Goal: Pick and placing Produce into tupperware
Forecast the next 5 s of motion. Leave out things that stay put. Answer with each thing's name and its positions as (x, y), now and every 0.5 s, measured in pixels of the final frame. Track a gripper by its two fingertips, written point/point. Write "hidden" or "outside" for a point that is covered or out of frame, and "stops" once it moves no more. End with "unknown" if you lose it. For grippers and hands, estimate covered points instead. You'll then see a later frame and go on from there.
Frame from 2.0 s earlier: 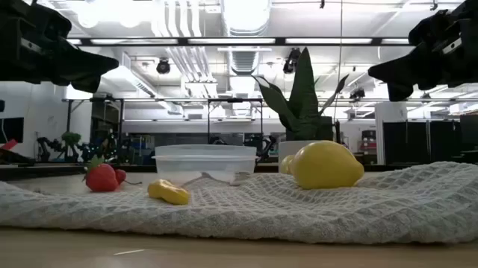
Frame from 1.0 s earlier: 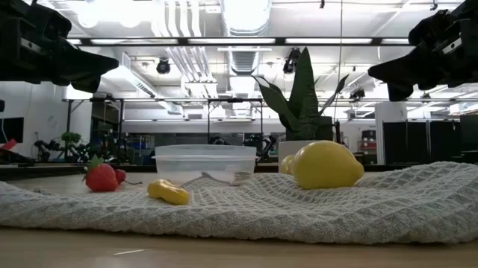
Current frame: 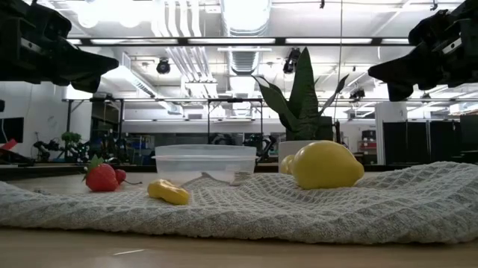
robot's right gripper: (368, 73)/(368, 73) (368, 73)/(368, 73) (368, 73)/(368, 73) (367, 73)/(367, 73) (367, 71)/(367, 71) (367, 70)/(367, 70) (376, 35)/(374, 36) outside/(397, 6) outside/(450, 34) outside outside

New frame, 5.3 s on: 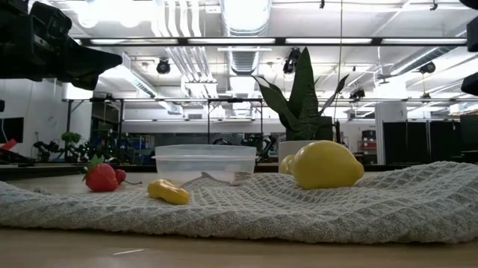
dark cherry with stem: hidden hidden hidden hidden hidden hidden hidden hidden (389, 47) (381, 14) (358, 13)
robot's right gripper: outside outside outside outside outside outside outside (455, 136)/(455, 136) (398, 53)/(398, 53) (394, 29)/(394, 29) (370, 29)/(370, 30)

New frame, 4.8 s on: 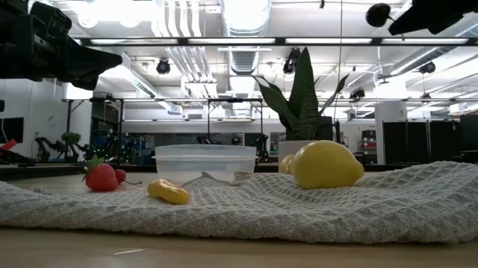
dark cherry with stem: (378, 15) (327, 11) (283, 31) (240, 51) (204, 62) (198, 41) (185, 91) (188, 131) (190, 144) (187, 154) (185, 170)
potted snake plant: (301, 121) (301, 121) (297, 122) (293, 122) stops
robot's right gripper: (389, 31)/(389, 31) (336, 28)/(336, 28) (284, 41)/(284, 41) (243, 57)/(243, 57) (216, 78)/(216, 78) (210, 45)/(210, 45) (199, 107)/(199, 107) (204, 134)/(204, 134) (205, 149)/(205, 149) (203, 151)/(203, 151) (203, 151)/(203, 146)

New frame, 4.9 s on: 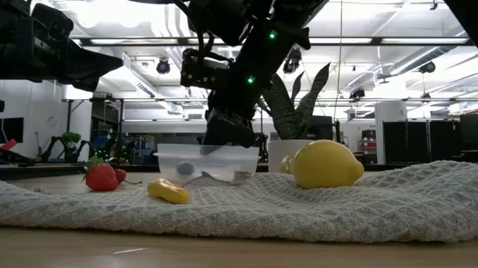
robot's right gripper: (203, 153)/(203, 149) (199, 107)/(200, 105) (249, 29)/(249, 29) (343, 36)/(342, 38) (362, 68)/(359, 70) (356, 112)/(354, 114) (357, 151)/(358, 150) (354, 181)/(356, 175) (340, 180)/(343, 174) stops

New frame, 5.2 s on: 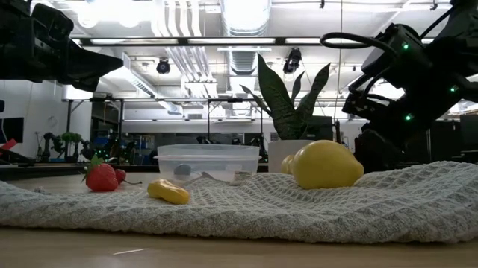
dark round berry: hidden hidden hidden hidden (295, 116) (254, 83) (211, 99) (199, 124) (204, 136) (201, 149) (196, 171)
robot's right gripper: (339, 180)/(342, 176) (340, 179)/(342, 177) (340, 179)/(341, 177) (322, 164)/(323, 163) (292, 125)/(292, 125) (258, 83)/(258, 84) (211, 115)/(213, 113) (200, 135)/(201, 132) (203, 142)/(204, 139) stops

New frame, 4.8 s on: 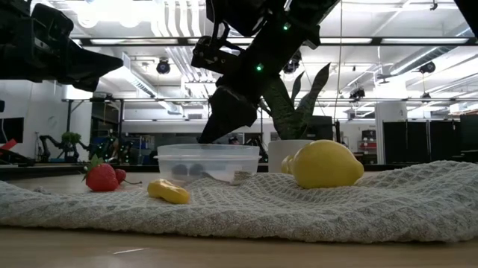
robot's right gripper: (201, 143)/(204, 137) (201, 142)/(204, 137) (196, 133)/(198, 129) (205, 82)/(206, 81) (286, 56)/(284, 57) (343, 71)/(340, 73) (361, 119)/(353, 122) (345, 163)/(340, 158) (326, 185)/(322, 178) (321, 180)/(318, 173) (320, 181)/(318, 174)

